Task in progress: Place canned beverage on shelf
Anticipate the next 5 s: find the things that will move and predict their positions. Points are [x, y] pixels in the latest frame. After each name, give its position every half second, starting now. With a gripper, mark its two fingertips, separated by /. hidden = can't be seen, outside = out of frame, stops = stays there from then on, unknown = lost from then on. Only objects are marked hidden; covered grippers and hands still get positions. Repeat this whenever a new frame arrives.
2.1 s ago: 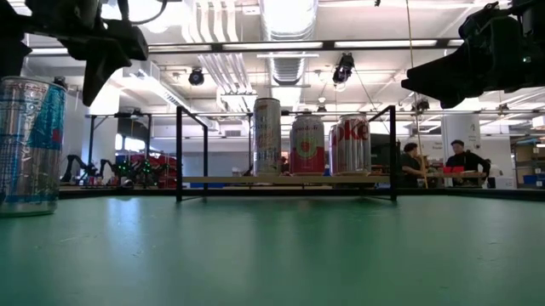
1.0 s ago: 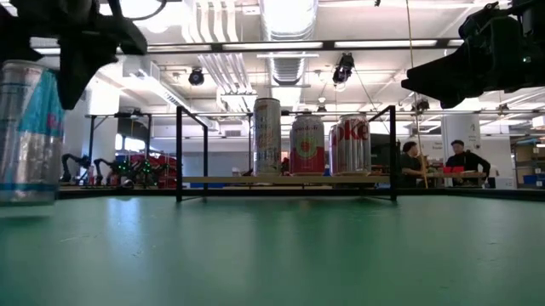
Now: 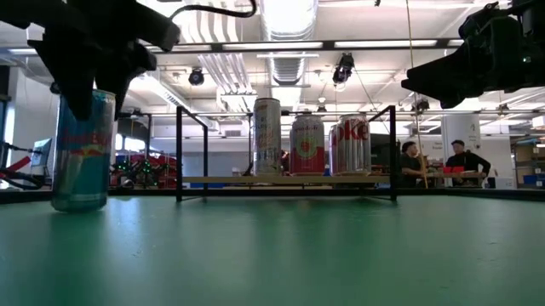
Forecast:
blue and silver Red Bull can: [84, 150] [142, 123] [172, 133] [192, 134] [189, 144] stops
robot's left gripper: [111, 121]/[85, 121] [171, 93]/[132, 89] [202, 98]/[158, 99] [220, 101]/[178, 99] [219, 118]/[177, 115] [221, 124]/[170, 117] [236, 77]/[232, 50] [208, 77]/[259, 63] [182, 94]/[236, 82] [183, 102]/[240, 84] [168, 102]/[229, 81]

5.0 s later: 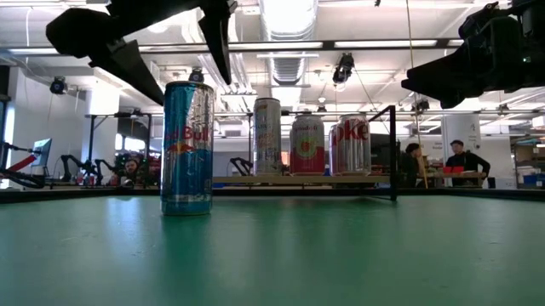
blue and silver Red Bull can: [187, 148] [187, 148] [185, 148] [196, 108] [213, 89] [225, 108] [229, 126] [225, 127] [220, 129] [216, 133] [216, 136]
robot's left gripper: [168, 102]/[229, 81] [160, 131]/[224, 122] [167, 140]/[217, 133] [177, 113]/[209, 110] [207, 85]/[233, 84] [218, 102]/[240, 102] [220, 128]/[241, 127] [217, 119]/[238, 118] [209, 128]/[231, 128] [206, 131]/[228, 129] [204, 132]/[233, 131]

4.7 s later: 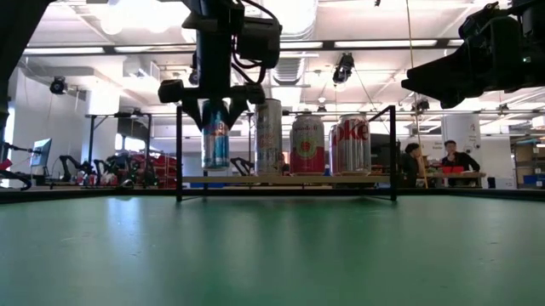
blue and silver Red Bull can: [215, 134] [216, 137] [217, 140] [217, 140] [216, 140] [216, 140] [216, 140] [218, 139] [221, 134] [227, 140] [231, 145]
robot's left gripper: [205, 131]/[229, 129] [204, 133]/[233, 132] [202, 114]/[233, 115] [196, 107]/[226, 107] [199, 108]/[229, 106] [204, 110]/[233, 107] [204, 124]/[232, 124] [209, 126]/[230, 126] [210, 123]/[230, 122] [217, 129]/[235, 128] [223, 135]/[240, 135]

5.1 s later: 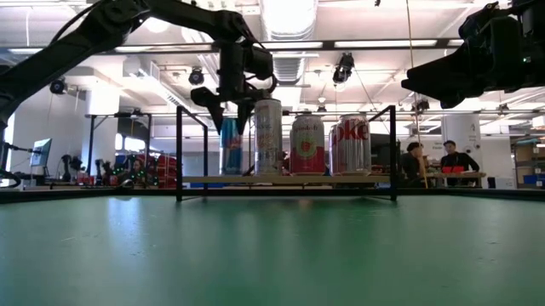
robot's left gripper: [222, 136]/[239, 135] [220, 135]/[237, 135] [220, 135]/[237, 135] [220, 136]/[239, 135] [220, 136]/[240, 135] [218, 136]/[242, 135] [218, 120]/[241, 117] [215, 95]/[240, 90] [118, 68]/[156, 65] outside/[21, 29] outside

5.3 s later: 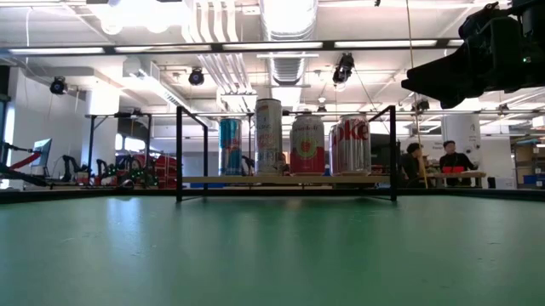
blue and silver Red Bull can: hidden hidden hidden [123, 107] [177, 114] [244, 123] [255, 137] [253, 151] stops
robot's left gripper: outside outside outside [48, 52]/[89, 47] [198, 60]/[214, 49] [257, 85]/[258, 76] [264, 117]/[254, 110] [261, 124]/[254, 116] [261, 120]/[262, 107] [272, 77]/[315, 56] [250, 89]/[299, 83]

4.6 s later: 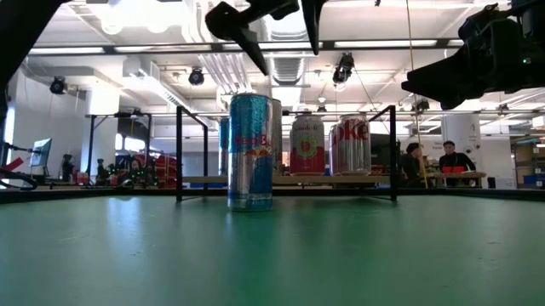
blue and silver Red Bull can: [250, 152] [250, 152] [250, 152] [249, 152] [245, 152] [245, 152] [245, 152] [245, 152] [242, 150] [248, 126] [247, 116]
robot's left gripper: [270, 73]/[316, 54] [243, 92]/[294, 89] [242, 95]/[292, 98] [242, 104]/[280, 108] [246, 104]/[277, 105] [234, 100]/[276, 102] [217, 104]/[267, 110] [219, 107]/[270, 111] [229, 116]/[264, 119] [237, 90]/[270, 88] [222, 96]/[249, 95]

